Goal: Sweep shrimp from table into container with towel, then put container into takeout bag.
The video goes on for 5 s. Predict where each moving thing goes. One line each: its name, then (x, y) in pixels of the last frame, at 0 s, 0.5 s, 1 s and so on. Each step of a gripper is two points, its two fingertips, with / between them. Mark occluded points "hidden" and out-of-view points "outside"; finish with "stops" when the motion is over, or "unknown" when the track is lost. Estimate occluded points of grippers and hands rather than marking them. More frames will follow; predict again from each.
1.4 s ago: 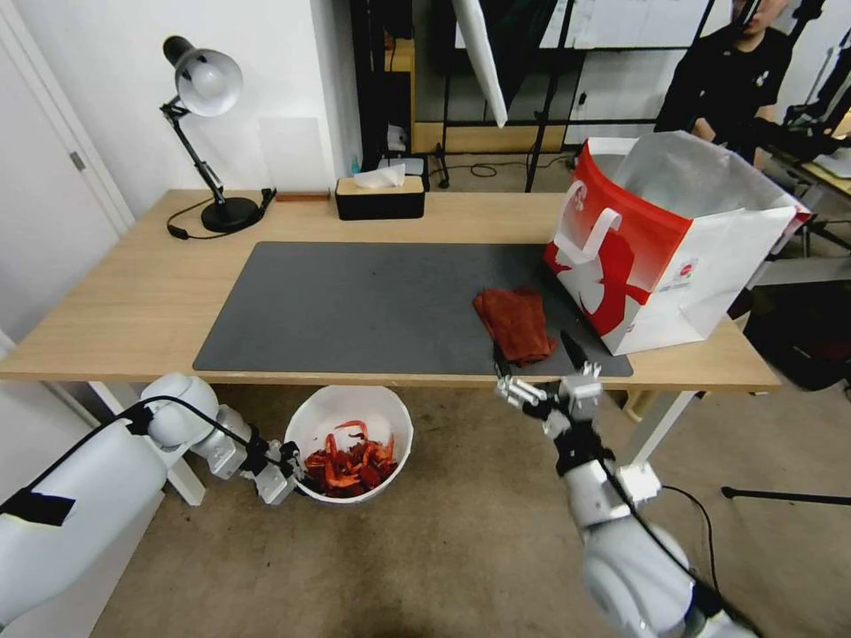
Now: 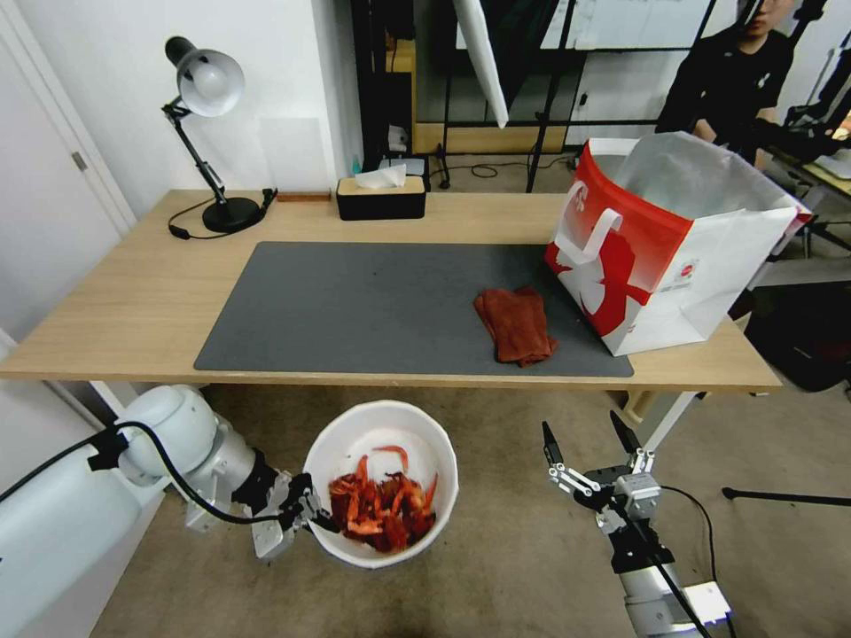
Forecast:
white container with shrimp: (380, 484) (381, 465) (381, 429) (384, 351) (413, 275) (479, 215) (546, 168) (613, 141) (680, 114) (730, 112) (716, 125)
robot's left gripper: (333, 528)/(333, 528) (334, 506)/(334, 506) (335, 485)/(335, 486) (345, 422)/(345, 422) (375, 333)/(375, 334) (446, 272)/(446, 272) (517, 223)/(517, 223) (553, 171)/(553, 171) (634, 169)/(634, 170) (682, 199)/(681, 200) (664, 207)/(663, 208)
robot's right gripper: (606, 409)/(541, 421) (605, 418)/(540, 428) (593, 421)/(529, 433) (592, 420)/(528, 433) (589, 426)/(525, 437) (581, 431)/(518, 442) (587, 436)/(522, 446) (582, 440)/(518, 450) stops

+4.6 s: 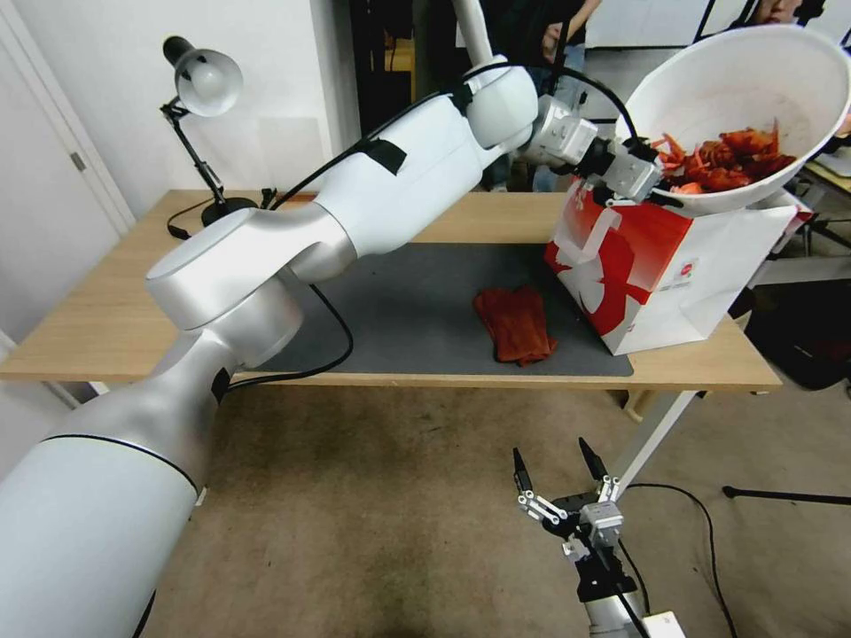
white container with shrimp: (735, 120) (711, 126) hidden hidden hidden hidden hidden hidden hidden hidden hidden
robot's left gripper: (677, 204)/(677, 205) (661, 206)/(661, 207) (681, 183)/(660, 218) (668, 119)/(659, 194) (572, 129)/(629, 157) (496, 146)/(557, 161) (325, 257)/(384, 271) (272, 336)/(336, 342) (271, 384)/(335, 383) stops
robot's right gripper: (581, 441)/(518, 452) (582, 441)/(519, 452) (578, 442)/(516, 453) (573, 441)/(511, 453) (574, 441)/(512, 453) (583, 438)/(519, 449) (580, 424)/(516, 436) (580, 416)/(515, 426) (604, 399)/(537, 402) (601, 390)/(535, 393) (600, 390)/(535, 394)

